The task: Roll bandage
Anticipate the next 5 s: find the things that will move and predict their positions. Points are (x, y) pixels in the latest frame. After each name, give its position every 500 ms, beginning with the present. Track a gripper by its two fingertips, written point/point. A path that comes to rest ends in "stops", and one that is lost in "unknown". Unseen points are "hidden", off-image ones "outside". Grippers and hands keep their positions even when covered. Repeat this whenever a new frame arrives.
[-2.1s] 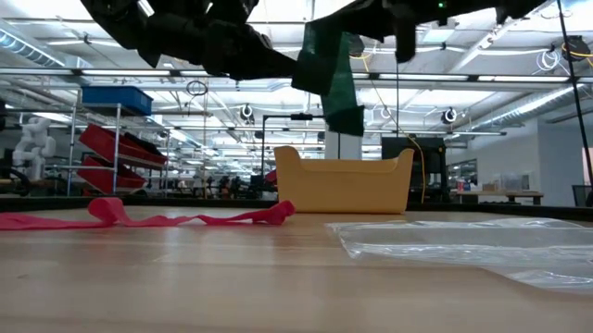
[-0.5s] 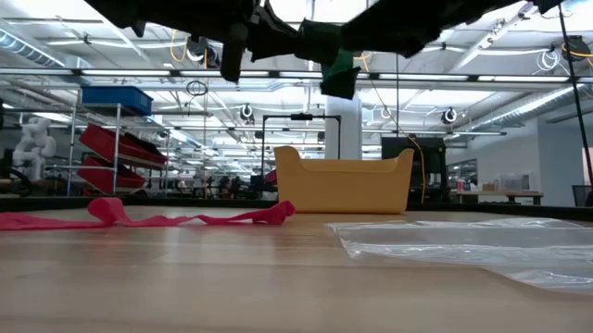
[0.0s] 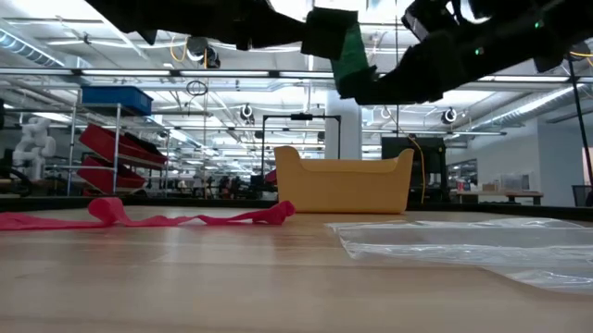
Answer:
green bandage: (339, 48) (339, 35) (339, 37) (338, 38) (323, 55) (319, 59) (319, 59) (322, 54) (317, 67) (325, 63) (330, 54)
robot's left gripper: (315, 31)/(315, 31) (317, 17)/(317, 17) (316, 22)/(316, 21) (315, 25)/(316, 24) (299, 50)/(299, 49) (298, 46)/(298, 46) (299, 46)/(299, 46) (299, 39)/(299, 38) (303, 76)/(302, 76) (307, 107)/(307, 107) (316, 83)/(316, 83)
robot's right gripper: (354, 97)/(355, 101) (350, 105)/(346, 107) (348, 100)/(344, 101) (349, 116)/(355, 114) (347, 85)/(345, 92) (344, 73)/(344, 84) (344, 85)/(344, 103) (341, 90)/(341, 92) (327, 38)/(327, 38) outside (326, 32)/(326, 32)

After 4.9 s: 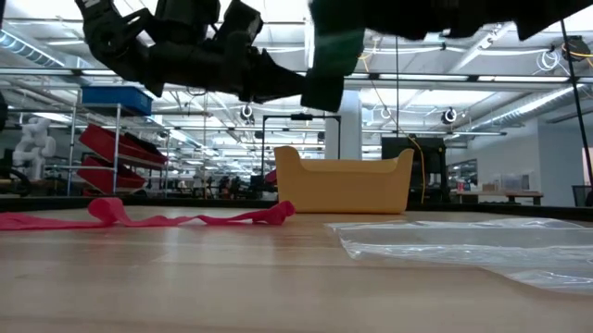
green bandage: (332, 52) (326, 60) (317, 43) (321, 58) (322, 61) (322, 58) (321, 56) (315, 54) (315, 44) (319, 46) (318, 52)
robot's left gripper: (315, 85)/(315, 84) (314, 56)/(313, 55) (301, 35)/(302, 34) (299, 14)/(300, 13) (303, 7)/(303, 7) (303, 4)/(303, 4) outside outside (297, 35)/(296, 34) (302, 60)/(301, 59) (307, 63)/(307, 63)
robot's right gripper: (329, 15)/(329, 15) (323, 67)/(321, 68) (326, 45)/(318, 63) (324, 83)/(323, 66) (340, 50)/(349, 40) (319, 78)/(319, 85) (315, 114)/(315, 114) (309, 108)/(309, 108) (322, 52)/(322, 52) outside (312, 16)/(312, 14)

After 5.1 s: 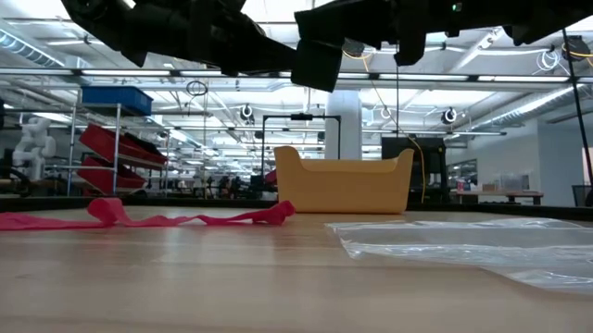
green bandage: (318, 54) (315, 47) (312, 39) (309, 18) (308, 9) (307, 8) (304, 4) (304, 3) (306, 3) (308, 4) (308, 8)
robot's left gripper: (307, 62)/(307, 62) (308, 52)/(308, 51) (306, 35)/(306, 35) (302, 1)/(301, 1) outside outside outside outside outside outside outside
robot's right gripper: (311, 13)/(312, 10) (326, 29)/(324, 0) (349, 7)/(352, 5) (352, 46)/(349, 65) (327, 19)/(323, 42) (318, 13)/(316, 31) outside/(321, 8) (323, 1)/(323, 1) (319, 39)/(319, 39) (341, 8)/(336, 24) outside/(327, 13)

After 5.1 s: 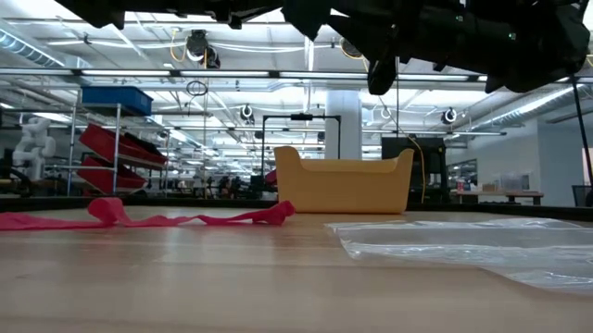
robot's right gripper: (329, 5)/(326, 17) (326, 12)/(324, 27) (325, 18)/(325, 19) (319, 64)/(319, 64) (332, 43)/(332, 43) (341, 30)/(342, 24) (328, 13)/outside (329, 6)/outside (329, 5)/(329, 5) (319, 36)/(319, 36) outside

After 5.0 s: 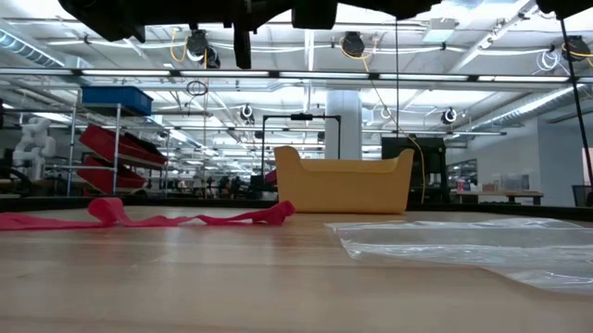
green bandage: (314, 6) (313, 5) (313, 5) (314, 5) (304, 13) (312, 31) (318, 43) (325, 52) hidden hidden hidden
robot's right gripper: outside (316, 12)/(325, 11) outside outside (298, 59)/(298, 59) (323, 108)/(323, 108) (359, 152)/(359, 152) (343, 130)/(343, 130) (342, 174)/(342, 174) (333, 116)/(331, 125) (317, 2)/(321, 18)

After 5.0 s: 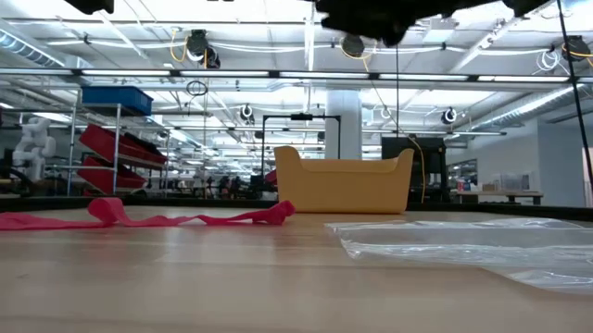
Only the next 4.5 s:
green bandage: hidden hidden hidden hidden (302, 27) (304, 44) (300, 28) (301, 7) (302, 8) (308, 17)
robot's left gripper: outside outside outside outside outside outside outside outside outside (297, 16)/(297, 15)
robot's right gripper: (317, 2)/(321, 18) outside/(309, 0) outside/(297, 4) outside (322, 93)/(322, 93) (304, 102)/(304, 102) (304, 72)/(304, 72) (310, 25)/(310, 25) outside outside

